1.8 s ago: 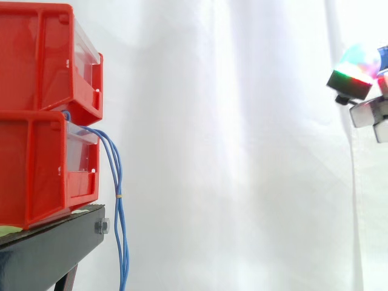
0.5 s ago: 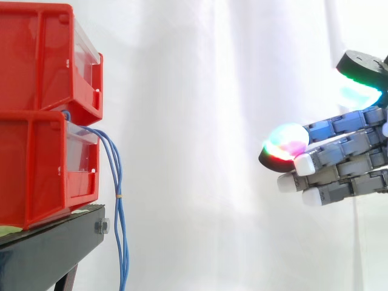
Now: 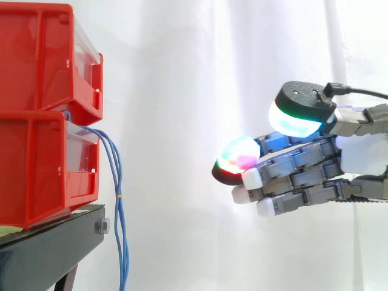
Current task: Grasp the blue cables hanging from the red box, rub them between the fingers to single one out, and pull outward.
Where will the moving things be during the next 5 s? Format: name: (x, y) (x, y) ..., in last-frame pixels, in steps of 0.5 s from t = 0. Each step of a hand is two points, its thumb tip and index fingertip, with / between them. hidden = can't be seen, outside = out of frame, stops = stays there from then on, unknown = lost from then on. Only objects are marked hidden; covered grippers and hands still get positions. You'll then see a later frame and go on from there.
blue cable with tape marker: (119, 187) (119, 187) (119, 187) (119, 187) (119, 187) (120, 186) (120, 186) (122, 185) (129, 182) (139, 178) (147, 175)
blue cable: (117, 188) (117, 188) (117, 188) (117, 188) (117, 188) (117, 188) (118, 187) (120, 187) (127, 183) (136, 179) (145, 176)
blue cable: (120, 188) (120, 188) (120, 188) (120, 188) (120, 188) (120, 187) (121, 187) (123, 186) (130, 183) (139, 179) (148, 176)
five-fingered robot hand: (280, 118)/(233, 158) (222, 176)/(184, 206) (191, 200)/(155, 234) (183, 216)/(145, 258) (161, 234)/(119, 267) (154, 224)/(111, 257) (147, 213)/(103, 247) (144, 207)/(103, 238) (147, 196)/(108, 224) (151, 182)/(114, 210) (156, 171)/(120, 201)

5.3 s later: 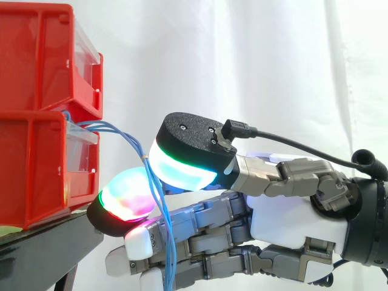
blue cable with tape marker: (153, 173) (160, 172) (167, 170) (177, 166) (188, 159) (189, 158) (190, 158) (192, 156) (191, 155) (187, 155) (188, 152)
blue cable: (150, 175) (157, 173) (165, 172) (174, 167) (184, 160) (188, 159) (187, 158) (189, 157) (187, 157) (182, 157) (184, 154)
blue cable: (153, 175) (161, 173) (169, 172) (179, 167) (189, 160) (191, 159) (192, 159) (194, 157) (192, 157) (189, 157) (189, 153)
five-fingered robot hand: (159, 165)/(124, 195) (160, 160)/(131, 190) (161, 154)/(137, 184) (165, 137)/(144, 172) (171, 113)/(153, 156) (174, 127)/(156, 156) (180, 138)/(156, 155) (175, 125)/(158, 155) (177, 130)/(157, 154) (183, 147)/(155, 154) (179, 134)/(156, 150)

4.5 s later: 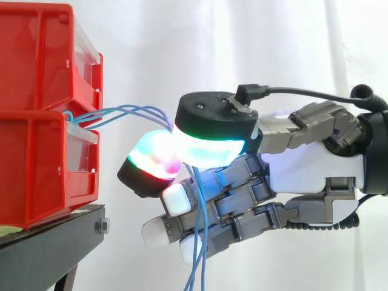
blue cable with tape marker: (187, 155) (188, 152) (189, 149) (191, 143) (194, 138) (198, 142) (199, 137) (206, 135) (207, 137) (206, 139) (203, 141)
blue cable: (182, 157) (184, 154) (186, 151) (188, 145) (189, 142) (193, 144) (194, 140) (201, 139) (200, 139) (200, 140) (196, 141)
blue cable: (189, 157) (189, 153) (190, 150) (193, 145) (195, 141) (197, 144) (199, 140) (205, 138) (205, 139) (204, 141) (199, 142)
five-fingered robot hand: (183, 147)/(155, 154) (179, 134)/(156, 150) (174, 121)/(158, 147) (182, 138)/(159, 140) (171, 81)/(159, 131) (172, 104)/(161, 131) (179, 128)/(165, 128) (176, 95)/(168, 128) (172, 82)/(169, 129) (170, 88)/(168, 130) (172, 98)/(167, 132)

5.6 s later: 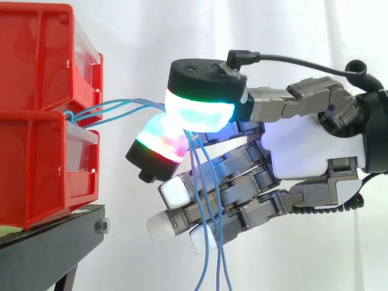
blue cable with tape marker: (199, 142) (200, 146) (205, 150) (212, 155) (221, 144) (219, 139) (222, 139) (223, 141) (224, 143) stops
blue cable: (190, 144) (193, 147) (195, 149) (198, 151) (205, 136) (202, 132) (204, 132) (198, 132) (190, 132) (181, 135) (166, 150)
blue cable: (193, 144) (197, 146) (203, 150) (210, 155) (218, 144) (218, 140) (219, 138) (218, 139) (217, 140) (215, 141) (212, 141)
five-fingered robot hand: (176, 113)/(164, 135) (182, 114)/(168, 145) (186, 121)/(177, 155) (191, 132)/(189, 166) (201, 118)/(194, 150) (208, 118)/(195, 147) (195, 103)/(196, 147) (196, 106)/(196, 147) (200, 111)/(196, 147) (202, 115)/(196, 148) (199, 115)/(194, 149)

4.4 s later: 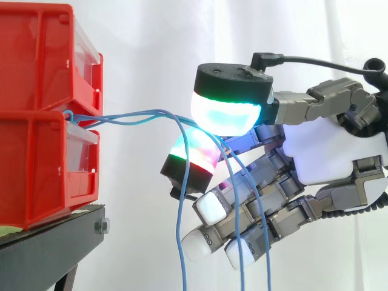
blue cable: (184, 132) (169, 147) (153, 161) (138, 174) (120, 179) (112, 181) (109, 181) (107, 182) stops
blue cable: (215, 141) (213, 141) (210, 141) (209, 141) (209, 142) (211, 140) (211, 141) (209, 140) (190, 151) (118, 185) (135, 181)
five-fingered robot hand: (202, 115)/(196, 147) (199, 115)/(195, 148) (196, 116)/(193, 149) (194, 113)/(192, 150) (194, 102)/(191, 150) (199, 112)/(193, 149) (204, 116)/(194, 148) (207, 115)/(194, 148) (205, 118)/(194, 148) (208, 112)/(194, 146) (195, 109)/(194, 147)

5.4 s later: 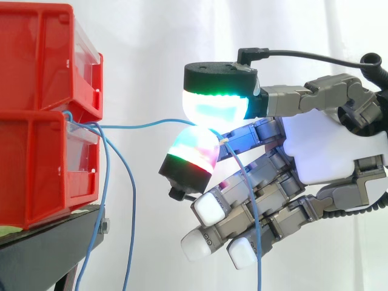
blue cable with tape marker: (224, 142) (228, 144) (241, 120) (240, 130) (238, 140) (236, 150) (235, 149) stops
blue cable: (106, 183) (106, 183) (149, 173) (150, 175) (151, 176) stops
five-fingered robot hand: (194, 113)/(195, 147) (199, 117)/(202, 150) (222, 105)/(226, 135) (226, 116)/(228, 146) (230, 128)/(230, 158) (233, 139)/(232, 170) (233, 137)/(232, 168) stops

